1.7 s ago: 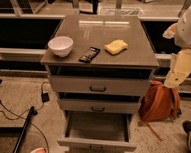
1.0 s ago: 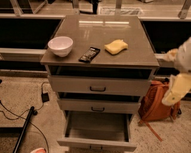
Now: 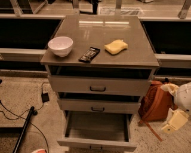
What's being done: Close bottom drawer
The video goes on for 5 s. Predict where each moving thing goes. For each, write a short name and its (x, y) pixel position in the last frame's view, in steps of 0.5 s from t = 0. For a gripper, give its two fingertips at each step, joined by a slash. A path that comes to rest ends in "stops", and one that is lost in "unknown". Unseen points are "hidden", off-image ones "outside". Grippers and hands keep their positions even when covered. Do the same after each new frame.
robot gripper: (161, 87)/(162, 129) (138, 90)/(135, 130) (127, 91)/(120, 127) (123, 93)/(115, 126) (121, 101)/(117, 134) (117, 108)/(116, 140) (115, 112)/(115, 142) (111, 116)/(114, 145) (107, 123)/(112, 151) (107, 127)/(109, 148) (106, 131)/(107, 145)

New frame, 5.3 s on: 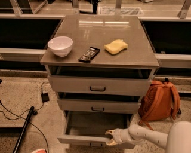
grey drawer with black handle: (97, 130) (97, 127) (97, 126) (97, 126) (97, 126) (97, 126) (97, 126) (97, 126) (97, 126) (97, 124) (98, 122)
robot gripper: (105, 134)/(106, 143) (106, 131)/(105, 139) (106, 128)/(106, 138) (106, 129)/(106, 137) (106, 138)/(106, 140) (104, 141)/(103, 142) (101, 143)/(101, 145) (102, 142)/(101, 144) (103, 139)/(102, 141) (103, 135)/(102, 136) (102, 132)/(101, 134)

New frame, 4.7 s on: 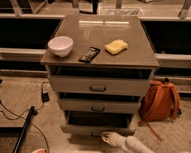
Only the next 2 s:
grey drawer with black handle: (98, 123) (98, 122) (98, 120) (98, 119) (98, 118)
robot gripper: (102, 133)/(101, 135) (101, 131)/(101, 133) (101, 127)/(100, 129) (100, 123)/(100, 125) (100, 120)/(99, 122)

